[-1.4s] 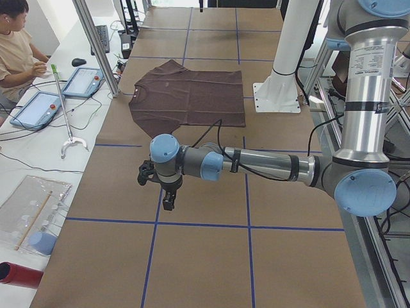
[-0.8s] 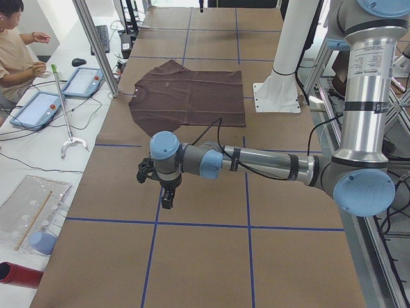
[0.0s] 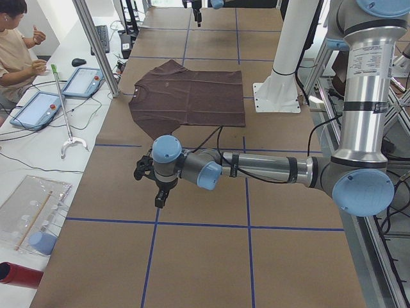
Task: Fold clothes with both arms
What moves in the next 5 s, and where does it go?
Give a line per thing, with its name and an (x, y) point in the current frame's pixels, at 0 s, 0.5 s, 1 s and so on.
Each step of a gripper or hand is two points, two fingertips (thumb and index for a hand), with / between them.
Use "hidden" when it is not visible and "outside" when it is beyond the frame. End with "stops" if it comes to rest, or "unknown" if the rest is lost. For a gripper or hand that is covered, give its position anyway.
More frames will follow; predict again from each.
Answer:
hand on the left: (45, 61)/(47, 64) (45, 52)/(50, 53) (46, 44)/(54, 43) (45, 44)/(53, 43) (42, 52)/(48, 54) (40, 60)/(42, 64) (44, 48)/(50, 51) (38, 38)/(42, 39) (24, 29)/(24, 28) (10, 21)/(6, 16) (8, 19)/(3, 14)
hand on the right: (35, 26)/(42, 34) (38, 31)/(46, 35) (42, 35)/(50, 37) (40, 35)/(47, 33) (32, 28)/(37, 26) (25, 22)/(26, 18) (32, 32)/(29, 32) outside outside outside outside
robot's left gripper: (162, 204)/(171, 184) (160, 202)/(169, 183) (160, 203)/(170, 184) (161, 204)/(170, 184) (161, 204)/(170, 184) (161, 204)/(170, 185) (160, 204)/(169, 184) (158, 192)/(168, 173) (155, 160)/(159, 143) (156, 143)/(155, 128) (155, 141)/(155, 128)
robot's right gripper: (199, 28)/(196, 22) (182, 50)/(181, 44) (171, 59)/(173, 54) (170, 61)/(172, 56) (171, 61)/(172, 59) (169, 61)/(169, 61) (166, 73)/(166, 73) (164, 79)/(166, 76) (166, 71)/(171, 66) (169, 65)/(174, 61) (169, 64)/(173, 60)

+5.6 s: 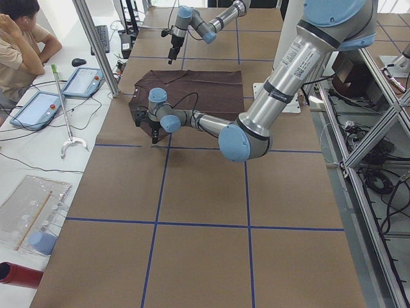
hand on the left: (8, 19)/(3, 14) (9, 20)/(3, 14) (9, 20)/(4, 14) (9, 20)/(4, 14) (10, 19)/(5, 14) (11, 19)/(5, 13) (11, 19)/(5, 13) (13, 20)/(10, 14) (16, 20)/(14, 14) (18, 21)/(19, 14) (20, 22)/(22, 16)
robot's left gripper: (154, 143)/(155, 133) (155, 143)/(155, 135) (155, 134)/(155, 134) (153, 115)/(153, 115) (155, 110)/(155, 110) (160, 107)/(160, 103) (163, 103)/(164, 90) (172, 105)/(172, 91) (174, 109)/(174, 95) stops
robot's right gripper: (170, 64)/(174, 60) (170, 64)/(174, 60) (170, 65)/(175, 61) (171, 65)/(175, 61) (172, 66)/(176, 61) (172, 66)/(176, 62) (173, 66)/(178, 62) (196, 68)/(201, 64) (223, 73)/(228, 69) (227, 74)/(232, 70) (233, 74)/(237, 69)

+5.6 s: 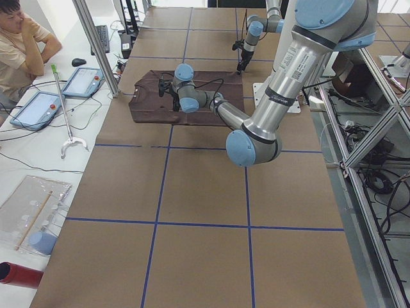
robot's left gripper: (174, 109)/(174, 95) (174, 109)/(174, 95) (176, 107)/(175, 92) (197, 109)/(196, 94) (225, 117)/(221, 103) (240, 125)/(234, 113) (242, 127)/(237, 117) (242, 125)/(239, 119) (242, 120)/(242, 120) (243, 125)/(241, 121) (244, 126)/(242, 121)

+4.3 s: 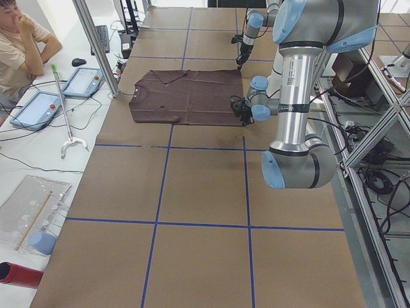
dark brown t-shirt: (188, 98) (188, 98) (188, 98) (188, 98) (188, 98) (189, 97) (192, 96) (194, 94) (186, 96) (179, 97) (174, 97)
hand on the left: (17, 22)/(19, 15) (18, 22)/(20, 15) (18, 22)/(22, 15) (23, 22)/(27, 15) (28, 21)/(33, 15) (28, 21)/(33, 15) (24, 22)/(28, 15) (20, 22)/(24, 15) stops
robot's left gripper: (243, 124)/(242, 122) (244, 126)/(241, 121) (245, 126)/(242, 122) (245, 127)/(243, 123) (244, 125)/(244, 125) (246, 121)/(246, 121) (250, 108)/(250, 108) (252, 103)/(252, 102) (221, 97)/(221, 97) (188, 101)/(188, 101) (166, 109)/(166, 109)
robot's right gripper: (239, 69)/(239, 69) (238, 69)/(239, 69) (238, 69)/(238, 69) (238, 69)/(238, 69) (238, 69)/(238, 69) (238, 69)/(238, 69) (240, 64)/(240, 64) (242, 57)/(242, 57) (221, 58)/(221, 58) (192, 56)/(192, 56) (173, 60)/(173, 60)

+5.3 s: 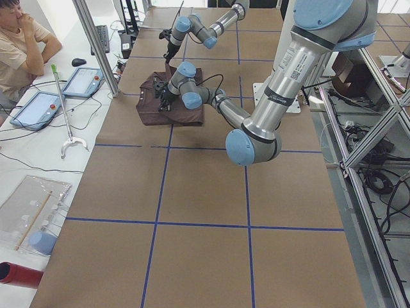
dark brown t-shirt: (171, 97) (171, 97) (170, 97) (170, 98) (170, 98) (170, 98) (170, 98) (170, 98) (170, 98) (170, 98) (187, 93)
hand on the left: (20, 21)/(24, 14) (21, 20)/(24, 14) (22, 20)/(24, 14) (22, 20)/(24, 13) (22, 20)/(24, 13) (22, 20)/(23, 13) (21, 19)/(23, 13) (20, 19)/(21, 12) (18, 19)/(20, 10) stops
robot's left gripper: (159, 110)/(159, 110) (155, 114)/(155, 114) (154, 114)/(154, 113) (152, 119)/(151, 113) (152, 116)/(151, 111) (152, 117)/(151, 111) (153, 117)/(151, 111) (153, 117)/(152, 111) (153, 117)/(152, 112) (153, 118)/(152, 112) (153, 113)/(152, 108)
robot's right gripper: (167, 62)/(167, 62) (161, 63)/(161, 63) (161, 65)/(161, 65) (159, 66)/(162, 65) (175, 65)/(180, 63) (190, 71)/(195, 69) (193, 71)/(198, 68) (196, 71)/(199, 70) (196, 72)/(199, 70) (197, 71)/(198, 71) (210, 65)/(211, 65)

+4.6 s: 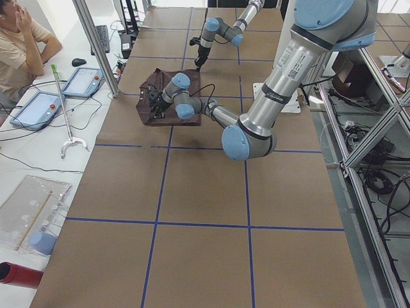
dark brown t-shirt: (170, 98) (191, 92) (210, 87) (213, 87) (215, 87) (217, 87) (217, 86) (216, 86) (209, 90) (202, 93) (196, 96)
robot's left gripper: (153, 118)/(152, 112) (154, 112)/(153, 106) (163, 98)/(162, 91) (183, 93)/(181, 83) (208, 112)/(203, 99) (214, 119)/(210, 109) (214, 121)/(211, 114) (213, 115)/(213, 114) (206, 116)/(206, 115) (168, 107)/(167, 107) (145, 104)/(145, 102)
robot's right gripper: (198, 70)/(198, 70) (216, 65)/(216, 65) (250, 64)/(250, 64) (250, 65)/(253, 62) (225, 57)/(232, 54) (217, 58)/(224, 56) (217, 59)/(224, 56) (217, 59)/(223, 56) (217, 59)/(223, 56) (217, 59)/(223, 57) (216, 62)/(222, 60)

